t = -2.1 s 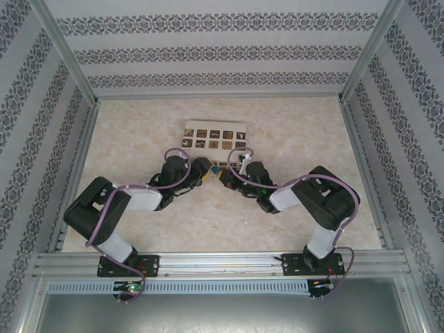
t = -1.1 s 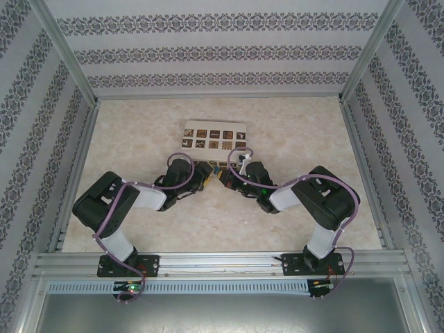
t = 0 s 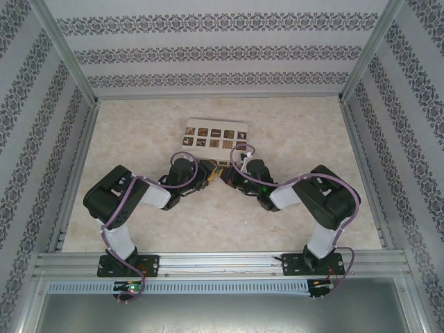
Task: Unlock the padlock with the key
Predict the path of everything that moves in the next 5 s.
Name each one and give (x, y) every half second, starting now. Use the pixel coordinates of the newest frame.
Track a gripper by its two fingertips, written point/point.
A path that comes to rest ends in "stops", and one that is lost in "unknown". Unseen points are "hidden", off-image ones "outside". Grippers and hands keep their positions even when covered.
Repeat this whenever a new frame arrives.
robot's right gripper: (220, 173)/(220, 173) (220, 172)/(220, 172) (224, 165)/(228, 167) (230, 168)/(240, 161) (235, 174)/(249, 151) (229, 179)/(234, 166) (222, 180)/(225, 171) (218, 177)/(220, 170) (217, 174)/(218, 169) (217, 171)/(217, 170) (217, 169)/(217, 169)

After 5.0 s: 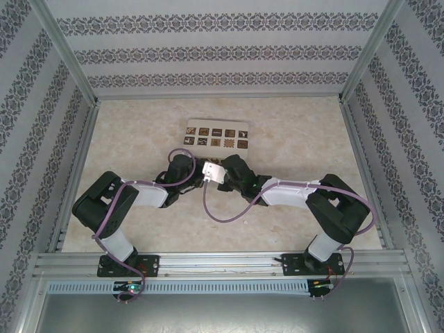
cream box with picture squares: (216, 143) (215, 143) (215, 143) (218, 145) (225, 150) stops
small blue padlock: hidden hidden (216, 166) (224, 165) (238, 169) (239, 172) (241, 175) (241, 177) (238, 178) (234, 178) (234, 178)
small silver key: hidden hidden (213, 171) (224, 171) (238, 176) (240, 178) (242, 181) (242, 184) (237, 184) (231, 184) (231, 184)
robot's left gripper: (213, 166)/(214, 165) (213, 165)/(213, 164) (213, 166)/(214, 163) (208, 163)/(211, 157) (190, 149)/(197, 143) (181, 151)/(192, 146) (179, 151)/(191, 146) (178, 152)/(190, 146) (176, 151)/(189, 146) (172, 152)/(186, 144) (180, 158)/(194, 149)
robot's right gripper: (217, 169)/(217, 169) (217, 168)/(217, 168) (217, 167)/(217, 167) (228, 169)/(228, 169) (241, 173)/(241, 173) (246, 178)/(246, 178) (246, 180)/(246, 181) (245, 182)/(245, 183) (245, 181)/(248, 186) (241, 168)/(257, 174) (236, 173)/(251, 176)

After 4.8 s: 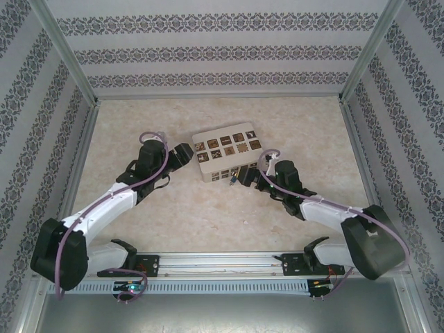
small blue padlock: (234, 178) (234, 178) (234, 178) (234, 178) (232, 178) (232, 178) (232, 178) (234, 176) (234, 172) (234, 169) (238, 167)
small silver key: (231, 184) (231, 184) (231, 184) (231, 184) (229, 183) (229, 184) (231, 185) (232, 184) (231, 178) (230, 176) (234, 173)
robot's left gripper: (176, 157)/(190, 149) (186, 158)/(202, 148) (192, 160)/(206, 151) (195, 163)/(207, 155) (196, 165)/(207, 157) (196, 165)/(207, 157) (195, 165)/(207, 157) (196, 165)/(207, 158) stops
robot's right gripper: (239, 172)/(255, 176) (233, 172)/(248, 174) (231, 173)/(241, 174) (228, 171)/(236, 172) (229, 172)/(235, 172) (231, 173)/(234, 173) (233, 172)/(233, 172) (235, 170)/(235, 170) (237, 166)/(237, 166) (238, 164)/(238, 164) (239, 162)/(239, 162)

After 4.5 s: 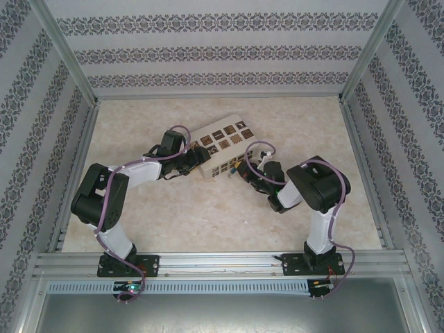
small blue padlock: (234, 169) (238, 167) (242, 165) (246, 163) (254, 164) (260, 171) (260, 186) (253, 200) (250, 207) stops
small silver key: (230, 176) (234, 173) (238, 170) (242, 168) (250, 171) (257, 179) (260, 194) (254, 209) (250, 216) (246, 218) (245, 219)
robot's left gripper: (198, 166)/(209, 159) (198, 167)/(209, 159) (199, 167)/(210, 159) (196, 168)/(209, 159) (180, 155)/(195, 148) (160, 147)/(182, 147) (159, 152)/(180, 164) (159, 155)/(180, 168) (159, 155)/(180, 168) (159, 152)/(180, 166) (157, 151)/(179, 164)
robot's right gripper: (238, 164)/(238, 164) (239, 162)/(239, 162) (241, 160)/(241, 160) (252, 158)/(252, 158) (260, 157)/(260, 157) (264, 161)/(264, 161) (257, 184)/(257, 184) (251, 198)/(251, 198) (248, 203)/(249, 203) (245, 202)/(251, 203) (254, 173)/(264, 173)

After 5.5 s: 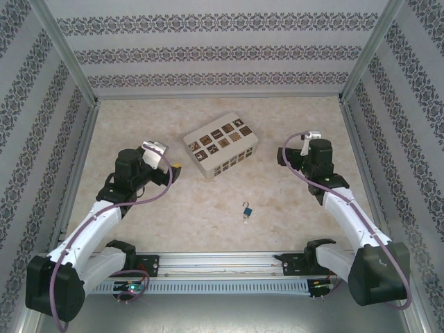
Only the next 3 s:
robot's left gripper: (155, 151)/(177, 164) (155, 151)/(177, 164) (157, 152)/(178, 165) (150, 156)/(173, 164) (133, 159)/(157, 161) (132, 156)/(156, 156) (131, 158)/(154, 158)

